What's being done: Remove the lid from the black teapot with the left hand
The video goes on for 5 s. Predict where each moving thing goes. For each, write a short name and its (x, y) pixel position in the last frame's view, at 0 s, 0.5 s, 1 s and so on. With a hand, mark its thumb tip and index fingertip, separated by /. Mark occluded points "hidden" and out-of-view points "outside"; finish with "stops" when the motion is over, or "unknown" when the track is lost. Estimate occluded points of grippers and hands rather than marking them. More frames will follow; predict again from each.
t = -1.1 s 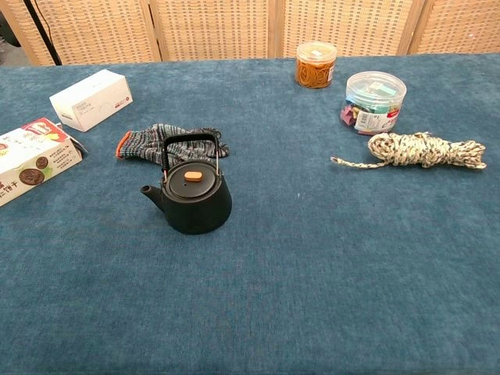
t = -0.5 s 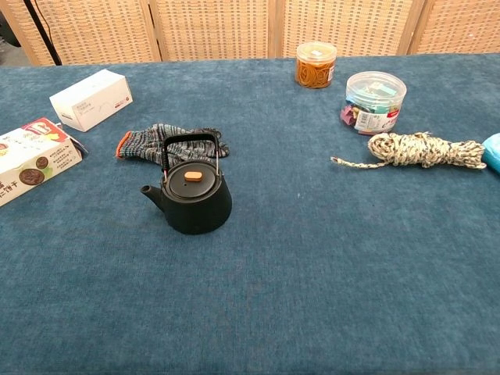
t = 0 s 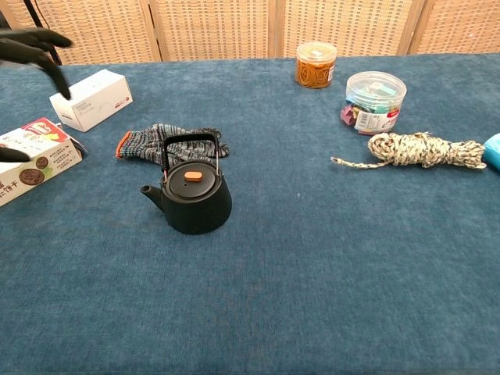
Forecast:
black teapot lid with orange knob: (191, 180) (191, 180) (191, 180) (191, 180) (191, 180) (191, 181) (192, 181) (193, 175) (176, 150) (124, 141) (101, 188)
left robot hand: (29, 159)/(69, 98) (160, 171)/(180, 140) (175, 178)/(191, 153) (185, 190)/(198, 167) (186, 190)/(197, 170) (184, 188)/(193, 171) (187, 185)/(195, 172) (188, 178)/(195, 165) (168, 155)/(176, 140) (115, 144)/(120, 131) (91, 189)/(101, 163)

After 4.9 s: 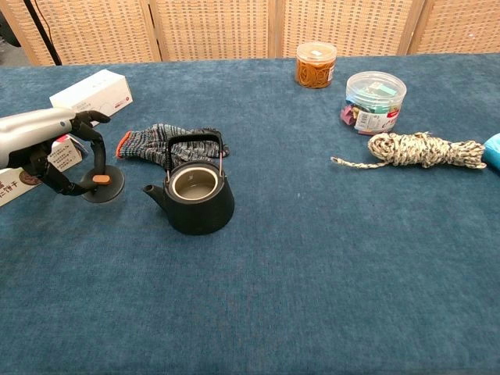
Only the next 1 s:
black teapot lid with orange knob: (102, 184) (98, 204) (98, 204)
left robot hand: (94, 186)/(99, 175) (79, 202)/(107, 115) outside

